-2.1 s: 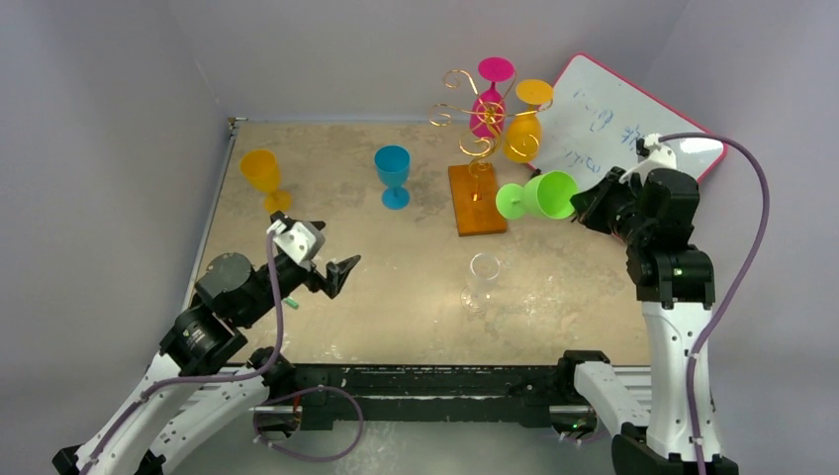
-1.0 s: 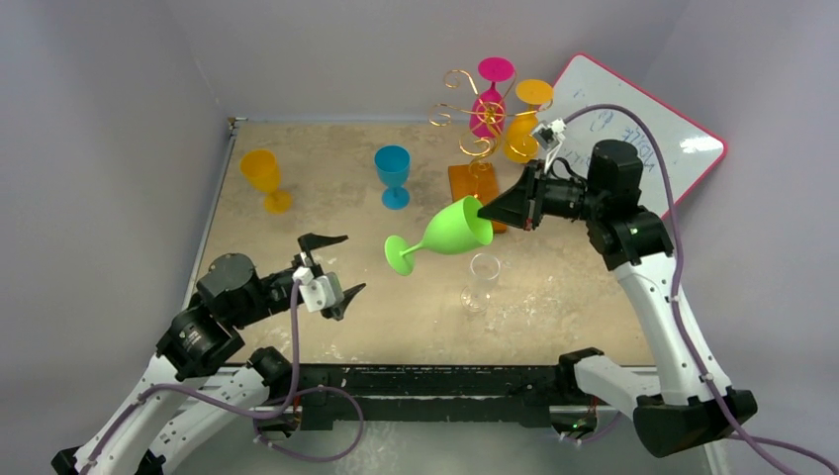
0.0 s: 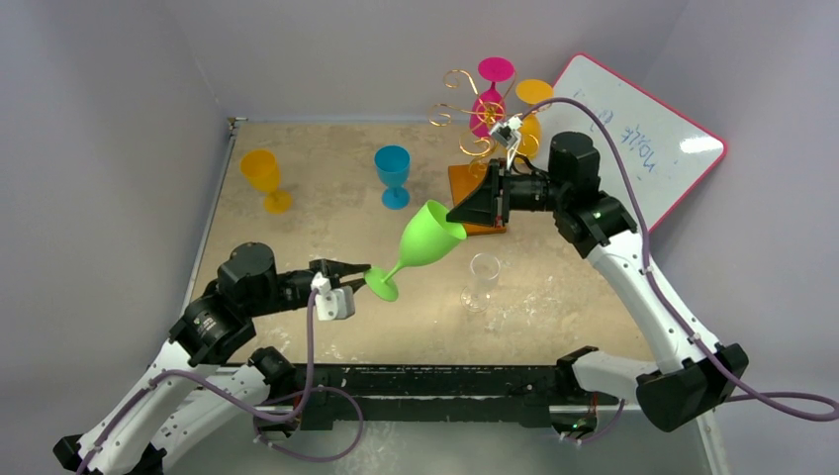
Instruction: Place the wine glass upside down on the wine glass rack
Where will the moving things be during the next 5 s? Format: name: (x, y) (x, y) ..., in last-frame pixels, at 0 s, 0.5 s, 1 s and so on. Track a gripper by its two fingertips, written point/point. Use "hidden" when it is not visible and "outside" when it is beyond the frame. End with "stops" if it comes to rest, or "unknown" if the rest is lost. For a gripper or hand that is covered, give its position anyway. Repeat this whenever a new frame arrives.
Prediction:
green wine glass: (422, 244) (413, 240) (394, 227) (377, 209) (370, 196) (382, 190) (388, 194) (393, 195) (399, 176) (436, 135) (498, 83)
robot's left gripper: (372, 268)/(373, 276) (370, 275)/(370, 278) (366, 276)/(366, 278) (369, 257)/(369, 259) (378, 239)/(379, 240) (384, 227)/(385, 228) (391, 226)/(392, 227) (387, 228)/(388, 229) (355, 226)/(382, 239) (321, 227)/(360, 238) (305, 233)/(347, 241)
robot's right gripper: (447, 216)/(447, 216) (445, 213)/(448, 210) (448, 206)/(455, 202) (453, 201)/(460, 194) (446, 205)/(452, 194) (426, 217)/(430, 206) (417, 219)/(419, 210) (414, 215)/(414, 215) (413, 192)/(414, 192) (429, 150)/(430, 149) (493, 94)/(494, 94)

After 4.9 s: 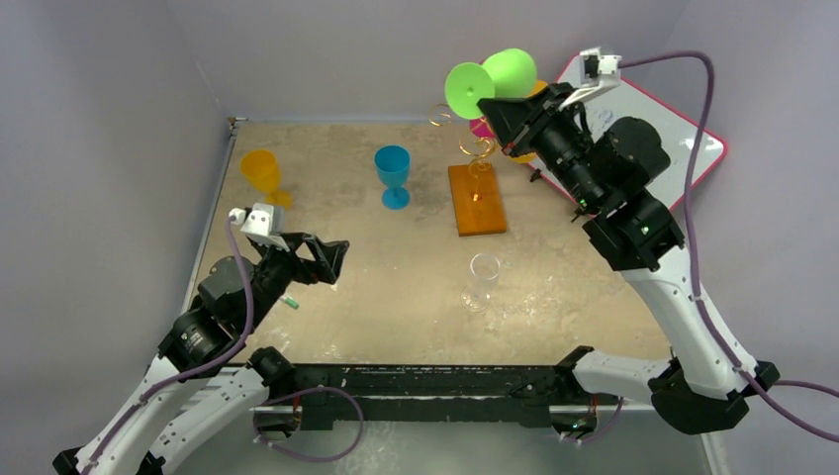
green wine glass: (490, 83) (543, 90) (553, 113) (553, 131) (540, 136) (531, 137) (525, 143) (523, 150) (526, 154) stops
robot's right gripper: (485, 98)/(485, 98) (533, 96)/(534, 96) (560, 118)/(560, 118) (552, 126)/(552, 126) (541, 129)/(542, 129) (533, 129)/(533, 130) (525, 133)/(525, 134) (524, 142)/(524, 142) (528, 145)/(528, 146) (527, 151)/(527, 152) (534, 149)/(534, 150)

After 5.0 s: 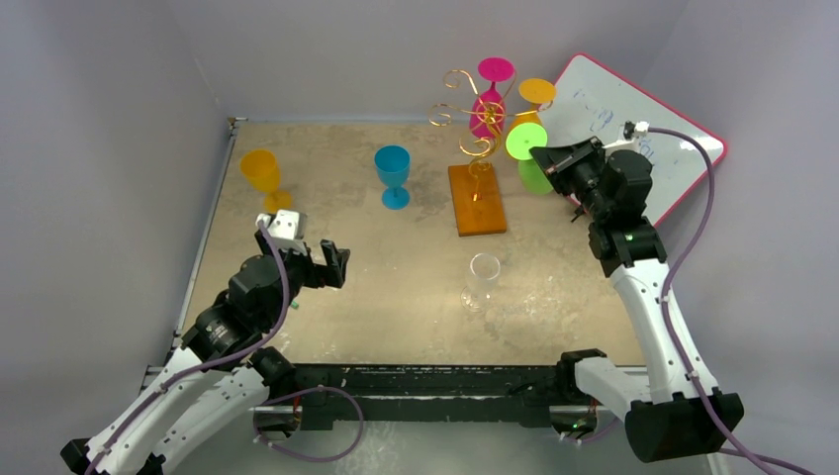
green wine glass: (532, 157) (522, 170) stops
blue wine glass: (393, 175) (393, 175) (393, 175) (393, 175) (393, 175) (393, 175) (391, 182) (381, 177) (374, 198) (379, 213) (388, 220)
robot's left gripper: (306, 242)/(348, 250) (309, 242)/(351, 250) (313, 230)/(354, 231) (330, 191)/(361, 184) (349, 164)/(370, 155) (364, 171)/(377, 164) (367, 172)/(370, 170) (355, 169)/(356, 168) (348, 184)/(350, 184) (349, 203)/(351, 203) (364, 201)/(365, 201)
robot's right gripper: (535, 149)/(535, 149) (538, 148)/(542, 153) (540, 152)/(555, 172) (542, 165)/(573, 181) (545, 169)/(580, 180) (545, 171)/(579, 180) (541, 172)/(573, 181) (530, 177)/(558, 182) (524, 189)/(553, 187) (507, 205)/(536, 186) (464, 246)/(477, 211)

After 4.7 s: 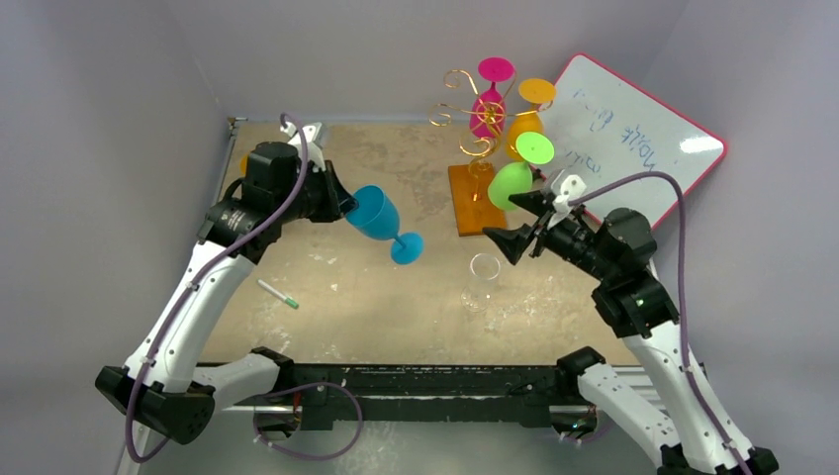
blue wine glass: (381, 220) (394, 219) (398, 222) (405, 220) (412, 214) (418, 223) (432, 221) (454, 192) (481, 173) (487, 164) (489, 161)
robot's left gripper: (356, 203)/(357, 203) (369, 200)/(370, 200) (372, 198)/(374, 198) (347, 185)/(367, 185) (290, 178)/(333, 172) (267, 205)/(314, 197) (271, 228)/(315, 219) (272, 235)/(316, 226) stops
robot's right gripper: (484, 226)/(508, 196) (451, 259)/(457, 221) (439, 256)/(439, 247) (433, 263)/(433, 262) (426, 262)/(426, 262) (418, 253)/(418, 252) (430, 227)/(431, 227) (455, 185)/(456, 186) (483, 163)/(483, 164) (492, 151)/(492, 152) (493, 143)/(493, 143)

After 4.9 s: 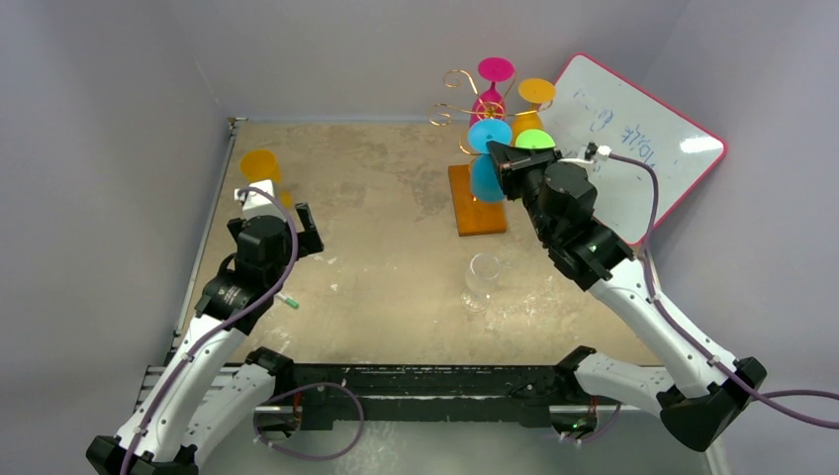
blue wine glass: (489, 161) (492, 159) (491, 156) (487, 152) (481, 153) (474, 158) (476, 167) (478, 172) stops
robot's right gripper: (492, 143)/(492, 144) (494, 140)/(494, 140) (491, 136)/(491, 137) (488, 135)/(488, 136) (479, 134)/(479, 135) (471, 140)/(471, 141) (475, 149)/(476, 150) (479, 147)/(480, 151) (482, 151)/(485, 160) (496, 172)/(503, 186) (507, 196)/(525, 203)

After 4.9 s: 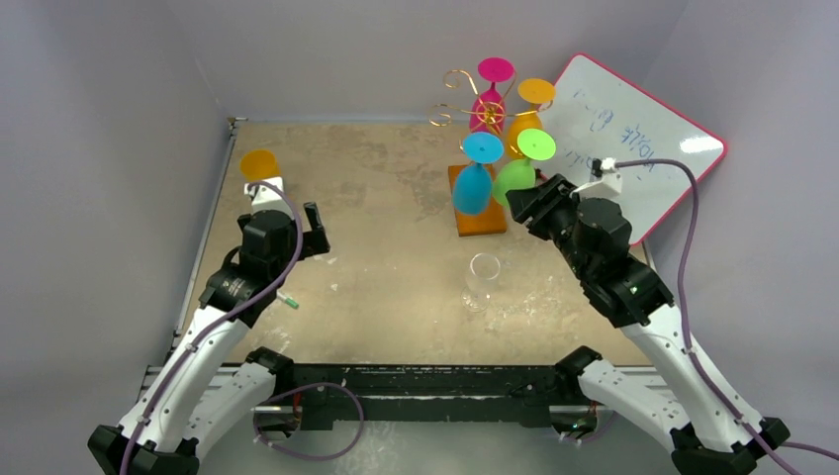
clear wine glass: (484, 277) (484, 277) (484, 277) (480, 276) (470, 274) (438, 273) (412, 259) (406, 253) (366, 216) (336, 166) (312, 146)
robot's left gripper: (279, 235)/(321, 228) (283, 229)/(324, 222) (290, 227)/(329, 223) (296, 222)/(333, 225) (328, 226)/(355, 256) (349, 248)/(360, 289) (362, 267)/(364, 299) (365, 285)/(365, 288) (361, 273)/(361, 277) (348, 213)/(350, 215) (342, 150)/(344, 150)
robot's right gripper: (510, 192)/(527, 200) (491, 228)/(510, 230) (486, 254)/(502, 254) (493, 264)/(498, 264) (486, 262)/(487, 262) (463, 252)/(463, 252) (437, 235)/(437, 235) (433, 229)/(434, 229) (445, 214)/(457, 204) (459, 192)/(476, 184) (496, 171)/(529, 162)

